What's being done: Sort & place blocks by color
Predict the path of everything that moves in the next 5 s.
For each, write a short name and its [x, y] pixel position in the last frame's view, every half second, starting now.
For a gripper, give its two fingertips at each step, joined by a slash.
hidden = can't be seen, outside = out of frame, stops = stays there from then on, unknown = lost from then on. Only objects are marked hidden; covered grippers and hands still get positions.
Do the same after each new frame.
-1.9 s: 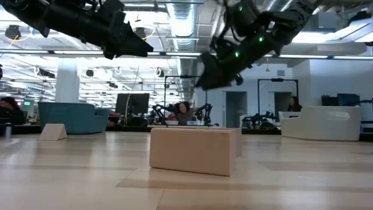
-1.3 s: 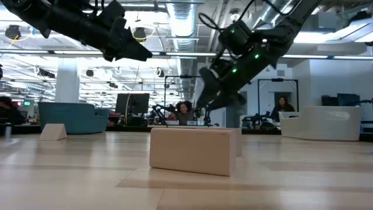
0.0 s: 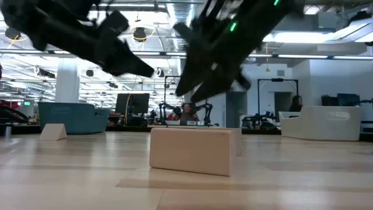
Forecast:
teal block: hidden hidden hidden hidden hidden [186, 123] [114, 129] stops
robot's left gripper: [153, 75]/[154, 73] [185, 112]/[191, 115] [168, 89]/[174, 91] [154, 56]/[157, 55] [150, 65]/[154, 66] [144, 75]/[148, 75] [129, 46]/[132, 41] [117, 29]/[121, 22] [110, 26]/[113, 22] [108, 27]/[111, 24] [115, 39]/[120, 38]
robot's right gripper: [175, 95]/[191, 102] [247, 85]/[260, 86] [202, 98]/[211, 96] [199, 117]/[202, 115] [204, 138]/[206, 134] [200, 134]/[201, 134] [176, 115]/[181, 118] [124, 72]/[136, 78] [105, 102]/[118, 103] [116, 108]/[122, 109] [115, 111]/[115, 111]

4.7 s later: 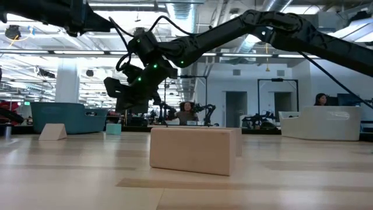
teal block: [114, 129] [114, 129] [114, 129] [124, 130] hidden hidden hidden hidden hidden hidden hidden
robot's left gripper: [110, 31]/[114, 28] [116, 41]/[121, 40] [116, 38]/[121, 37] [115, 37]/[121, 36] [115, 41]/[117, 38] [111, 5]/outside [107, 23]/[99, 16] [106, 35]/[98, 29] [117, 43]/[113, 37] [133, 50]/[131, 47] [137, 51]/[135, 45]
robot's right gripper: [118, 107]/[119, 107] [115, 115]/[115, 115] [116, 120]/[116, 120] [129, 125]/[129, 125] [173, 125]/[173, 125] [157, 99]/[157, 98] [144, 79]/[145, 79] [176, 102]/[177, 102] [168, 108]/[172, 110] [163, 122]/[168, 121] [163, 141]/[165, 138]

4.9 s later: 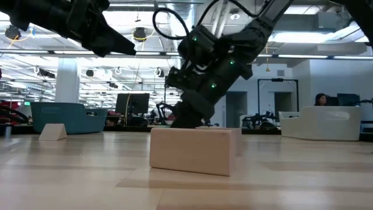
teal block: hidden hidden [159, 113] [150, 79] [143, 57] [141, 52] [140, 50] hidden hidden hidden hidden
robot's left gripper: [135, 52]/[134, 47] [139, 59]/[137, 55] [139, 66]/[141, 58] [140, 66]/[140, 53] [143, 59]/[142, 46] [144, 53]/[142, 42] [144, 49]/[142, 43] [107, 75]/[106, 74] [14, 50]/outside outside outside
robot's right gripper: [163, 140]/[166, 137] [164, 140]/[166, 139] [155, 119]/[162, 114] [145, 74]/[152, 67] [142, 64]/[149, 56] [139, 54]/[146, 46] [140, 55]/[147, 44] [138, 74]/[152, 66] [151, 109]/[163, 103] [163, 102]/[173, 93] [216, 93]/[224, 88]

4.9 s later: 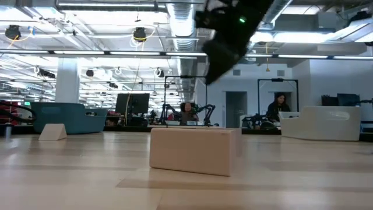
teal block: hidden hidden hidden hidden [368, 143] [353, 143] [328, 142] [318, 141] [318, 141] [315, 141] [296, 138]
robot's left gripper: outside outside [59, 27]/[45, 22] [104, 38]/[94, 33] [117, 44]/[108, 40] [121, 48]/[114, 44] [118, 56]/[111, 52] [115, 68]/[109, 66] [111, 79]/[108, 78] stops
robot's right gripper: [205, 84]/[213, 78] [289, 108]/[290, 111] outside outside outside [334, 125]/[330, 125] [321, 127]/[302, 123] [336, 126]/[291, 121] [348, 154]/[301, 147] [336, 149]/[298, 143] [325, 143]/[305, 139]

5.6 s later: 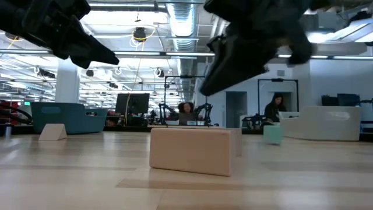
teal block: [273, 135] [281, 135] [281, 135] [281, 135] [261, 123] [238, 107] [209, 73] [203, 59] [200, 52] [199, 50] [200, 53]
robot's left gripper: [119, 62]/[115, 57] [120, 62]/[118, 58] [129, 74]/[126, 71] [127, 76]/[125, 72] [128, 76]/[125, 73] [128, 74]/[126, 70] [133, 69]/[133, 62] [150, 81]/[152, 77] [189, 55]/[193, 57] [192, 55]/[195, 58] [187, 59]/[192, 62]
robot's right gripper: [203, 94]/[199, 92] [242, 85]/[241, 86] [282, 119]/[278, 116] [281, 134]/[280, 131] [282, 146]/[281, 144] [244, 116]/[245, 116] [214, 83]/[215, 83] [208, 69]/[208, 69] [203, 64]/[203, 64] [203, 64]/[203, 64] [204, 68]/[204, 68]

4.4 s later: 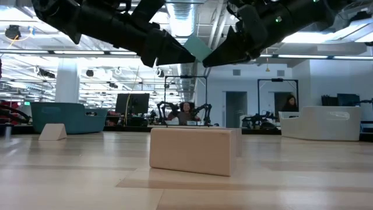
teal block: [199, 49] [199, 52] [202, 53] [203, 54] [203, 56] [202, 57] [189, 55] [149, 57] hidden hidden hidden
robot's left gripper: [191, 54]/[194, 58] [189, 62]/[192, 65] [196, 47]/[200, 47] [199, 50]/[201, 49] [200, 52]/[201, 52] [198, 54]/[199, 54] [189, 49]/[190, 49] [144, 51]/[144, 50] outside outside outside
robot's right gripper: [202, 63]/[203, 64] [203, 66]/[204, 67] [205, 70]/[205, 70] [204, 71]/[204, 71] [203, 70]/[203, 70] [202, 73]/[202, 73] [199, 68]/[200, 69] [197, 70]/[199, 71] [196, 68]/[198, 70] [195, 66]/[197, 68] [196, 70]/[199, 71]

